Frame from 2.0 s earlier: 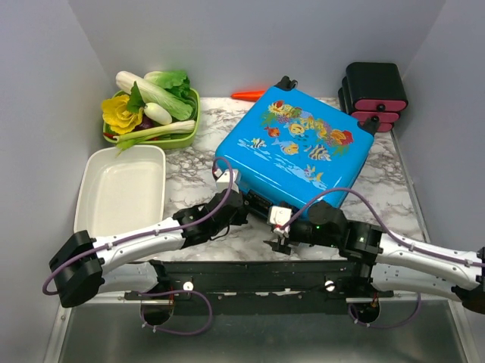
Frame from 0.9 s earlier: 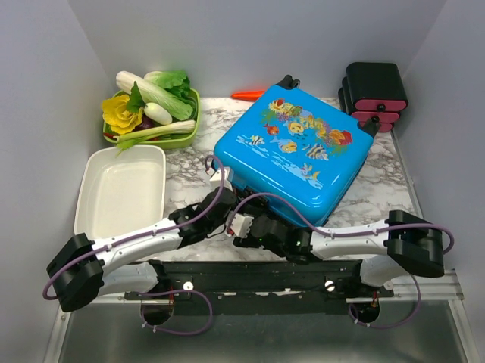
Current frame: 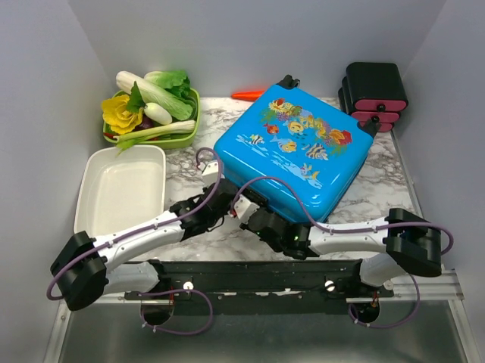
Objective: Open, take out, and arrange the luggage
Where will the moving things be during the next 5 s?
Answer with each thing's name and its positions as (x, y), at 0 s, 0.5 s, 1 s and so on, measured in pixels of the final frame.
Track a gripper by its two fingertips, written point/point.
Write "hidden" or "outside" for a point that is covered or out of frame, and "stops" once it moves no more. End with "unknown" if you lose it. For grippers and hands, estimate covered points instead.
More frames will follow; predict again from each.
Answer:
blue fish-print suitcase: (293, 152) (292, 151) (292, 148) (297, 147) (297, 147) (297, 147) (297, 147) (296, 147) (297, 159) (304, 174) (290, 168)
black box with pink drawers: (373, 96) (373, 96) (373, 96) (373, 96) (373, 96) (373, 96) (373, 96) (373, 96) (373, 96) (362, 100) (358, 99)
robot's left gripper: (235, 197)/(235, 197) (213, 180)/(213, 180) (207, 162)/(207, 162) (216, 158)/(216, 158) (217, 155)/(217, 155) (217, 156)/(217, 156) (218, 156)/(218, 156) (218, 158)/(218, 158) (225, 193)/(225, 193) (265, 245)/(265, 245) (263, 238)/(263, 238)
robot's right gripper: (255, 210)/(255, 210) (255, 210)/(255, 210) (255, 204)/(255, 204) (264, 203)/(267, 199) (255, 214)/(270, 191) (345, 113)/(369, 126) (370, 98)/(384, 117) (368, 110)/(373, 114) (351, 107)/(360, 109) (312, 96)/(321, 94) (269, 110)/(275, 105)

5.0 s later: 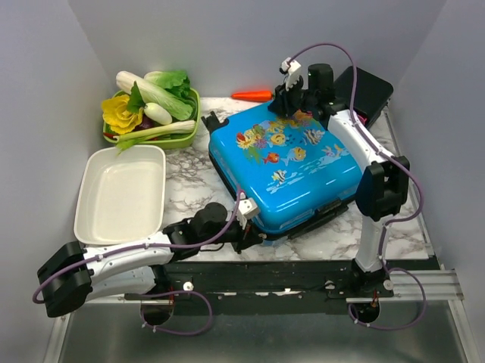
blue fish-print suitcase: (289, 168) (292, 158) (294, 150) (296, 150) (297, 150) (302, 152) (305, 157) (309, 163) stops
robot's left gripper: (262, 237)/(262, 237) (265, 221)/(265, 221) (283, 219)/(283, 219) (285, 219)/(285, 219) (283, 217)/(283, 217) (234, 174)/(234, 174) (220, 156)/(220, 156) (232, 184)/(232, 184) (239, 197)/(239, 197) (239, 198)/(239, 198) (241, 201)/(241, 201)
robot's right gripper: (269, 110)/(275, 105) (303, 122)/(328, 120) (336, 188)/(358, 201) (332, 199)/(347, 215) (336, 202)/(336, 202) (348, 201)/(348, 201) (357, 200)/(357, 200) (373, 193)/(377, 199) (376, 156)/(400, 171) (239, 155)/(252, 130) (214, 177)/(223, 154)

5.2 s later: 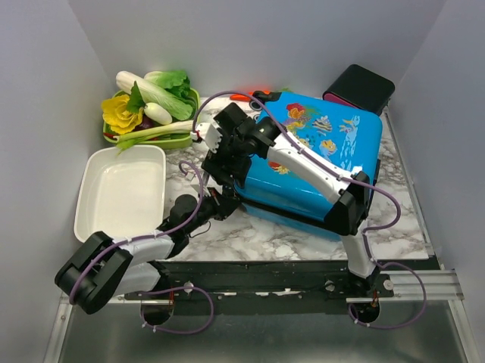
blue fish-print suitcase: (309, 165) (309, 165) (319, 168) (323, 170) (325, 174) (327, 176) (329, 176) (318, 174) (297, 170) (290, 174) (290, 174)
black box with pink drawers: (358, 98) (358, 98) (358, 98) (358, 98) (358, 98) (358, 98) (358, 98) (354, 97) (340, 98) stops
robot's left gripper: (241, 201)/(241, 201) (241, 201)/(241, 201) (246, 203)/(246, 203) (250, 194)/(250, 194) (255, 182)/(255, 182) (254, 155)/(254, 155) (255, 142)/(255, 142) (238, 151)/(238, 151) (215, 169)/(215, 169) (214, 181)/(214, 181) (217, 188)/(217, 188)
robot's right gripper: (218, 184)/(226, 162) (219, 179)/(223, 167) (230, 191)/(234, 178) (238, 201)/(240, 187) (248, 220)/(247, 205) (256, 230)/(253, 215) (263, 235)/(259, 219) (267, 240)/(264, 224) (278, 248)/(271, 219) (235, 192)/(230, 160) (212, 186)/(202, 159)

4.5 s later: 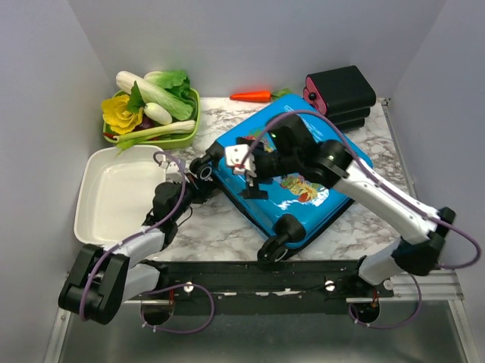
blue fish-print suitcase: (290, 174) (290, 174) (290, 174) (291, 174) (296, 176) (307, 180) (317, 178) (313, 173) stops
robot's left gripper: (213, 181)/(213, 181) (216, 188)/(216, 188) (217, 188)/(217, 188) (217, 188)/(217, 188) (217, 188)/(217, 188) (224, 187)/(224, 187) (240, 172)/(240, 172) (225, 149)/(236, 149) (191, 143)/(214, 140) (213, 177)/(230, 178) (224, 189)/(240, 189)
robot's right gripper: (238, 195)/(234, 163) (213, 187)/(203, 161) (199, 177)/(190, 151) (195, 175)/(190, 163) (202, 177)/(199, 163) (220, 199)/(218, 184) (229, 219)/(226, 204) (233, 234)/(232, 223) (240, 199)/(258, 175) (320, 129)/(346, 132) (367, 137)/(381, 151)

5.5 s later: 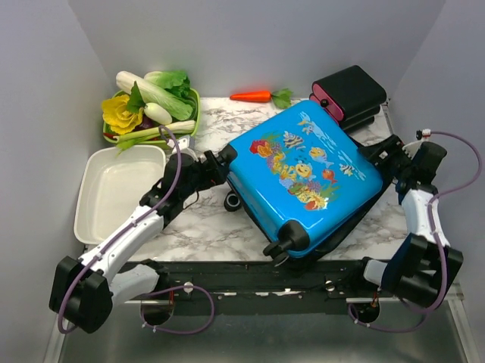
blue fish-print suitcase: (305, 178) (290, 181) (290, 181) (292, 182) (295, 181) (297, 179) (299, 163) (296, 150) (290, 145) (284, 140) (279, 136)
robot's left gripper: (207, 175)/(228, 169) (192, 158)/(214, 150) (192, 152)/(215, 149) (214, 198)/(232, 207) (230, 242)/(246, 259) (241, 234)/(249, 244) (249, 165)/(263, 171) (218, 115)/(233, 118) (204, 95)/(220, 97) (186, 64)/(201, 64) (195, 34)/(207, 36)
robot's right gripper: (358, 149)/(369, 161) (343, 166)/(353, 175) (343, 170)/(359, 181) (345, 168)/(365, 178) (344, 168)/(364, 178) (344, 168)/(364, 178) (376, 141)/(399, 154) (374, 150)/(400, 159) (348, 153)/(368, 144) (352, 161)/(352, 161) (352, 180)/(352, 180)

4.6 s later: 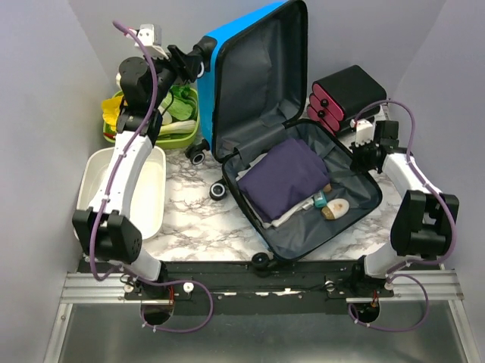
blue fish-print suitcase: (282, 139) (277, 134) (274, 131) (271, 130) stops
black box with pink drawers: (347, 100) (349, 101) (351, 102) (351, 102) (351, 102) (352, 102) (352, 102) (352, 102) (358, 103) (368, 104) (368, 104)
robot's left gripper: (186, 56)/(200, 56) (195, 25)/(206, 27) (195, 25)/(204, 26) (181, 33)/(192, 31) (171, 46)/(189, 40) (171, 80)/(192, 75) (187, 161)/(210, 157) (179, 175)/(202, 170) (180, 178)/(203, 172) (180, 178)/(204, 173) (155, 176)/(178, 163)
robot's right gripper: (354, 166)/(354, 166) (348, 183)/(348, 183) (341, 191)/(341, 191) (340, 191)/(340, 191) (337, 194)/(341, 196) (334, 179)/(355, 187) (346, 158)/(371, 167) (349, 120)/(375, 120) (351, 115)/(376, 116) (377, 122)/(402, 130) (322, 149)/(345, 147)

